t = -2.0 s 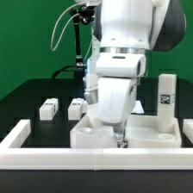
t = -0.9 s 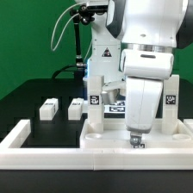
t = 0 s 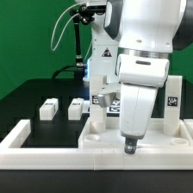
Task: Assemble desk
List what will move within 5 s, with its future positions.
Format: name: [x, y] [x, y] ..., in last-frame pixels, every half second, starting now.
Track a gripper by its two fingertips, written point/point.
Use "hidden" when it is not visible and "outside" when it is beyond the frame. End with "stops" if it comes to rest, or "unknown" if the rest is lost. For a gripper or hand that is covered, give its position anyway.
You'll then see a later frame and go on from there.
gripper: [130, 150]/[131, 139] [129, 151]/[130, 138] [119, 128]/[124, 117] [104, 108]/[120, 101] [71, 94]/[99, 90] [30, 85]/[65, 84] [26, 93]/[59, 92] [26, 93]/[57, 92] [33, 89]/[59, 87] [35, 92]/[60, 91] [39, 92]/[60, 94]

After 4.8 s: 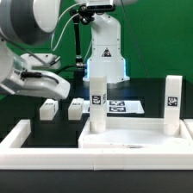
gripper: [34, 95]/[55, 97] [39, 93]/[60, 95] [51, 98]/[73, 100] [55, 102]/[77, 105] [55, 103]/[77, 105] [53, 99]/[76, 101] [56, 97]/[78, 98] [57, 100]/[79, 102] [56, 100]/[78, 102] [45, 94]/[67, 96] [46, 92]/[68, 94]

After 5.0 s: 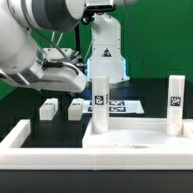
gripper: [46, 92]/[68, 94] [46, 95]/[69, 97] [52, 102]/[75, 107] [53, 104]/[75, 109] [53, 100]/[75, 103] [52, 96]/[71, 98] [54, 101]/[74, 104] [60, 105]/[80, 107] [63, 106]/[83, 109] [65, 107]/[82, 110] [69, 108]/[78, 109]

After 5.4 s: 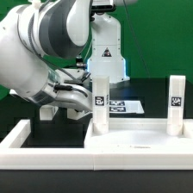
white desk leg: [80, 109] [79, 99] [81, 90] [100, 82] [119, 74] [129, 68] [136, 68] [155, 73] [175, 82] [191, 95] [190, 97]
gripper: [69, 108]/[78, 109] [69, 108]/[78, 109] [65, 85]/[73, 85] [67, 78]/[76, 77] [114, 56]/[124, 56] [120, 56]/[131, 56] [124, 43]/[137, 41] [158, 49]/[173, 45] [163, 51]/[181, 49] [183, 62]/outside [184, 67]/outside

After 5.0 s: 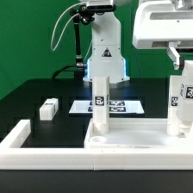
white desk leg: [190, 97] [189, 103] [189, 107] [191, 112] [191, 114] [191, 114] [191, 114] [191, 114] [191, 114] [191, 115] [189, 115]
gripper: [184, 67]/outside [182, 74]/outside [186, 78]/outside [189, 83]/outside [190, 86]/outside [180, 86]/outside [178, 85]/outside [170, 76]/outside [173, 72]/outside [174, 87]/outside [181, 89]/outside

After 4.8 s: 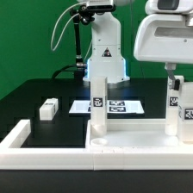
white desk leg: [189, 115] [189, 115] [189, 116] [190, 116] [190, 116] [190, 116] [190, 116] [190, 116] [185, 117] [183, 117] [191, 118]
gripper: [175, 89]/outside [182, 89]/outside [182, 89]/outside [188, 90]/outside [183, 91]/outside [173, 96]/outside [168, 100]/outside [173, 101]/outside [179, 101]/outside [179, 101]/[188, 104] outside

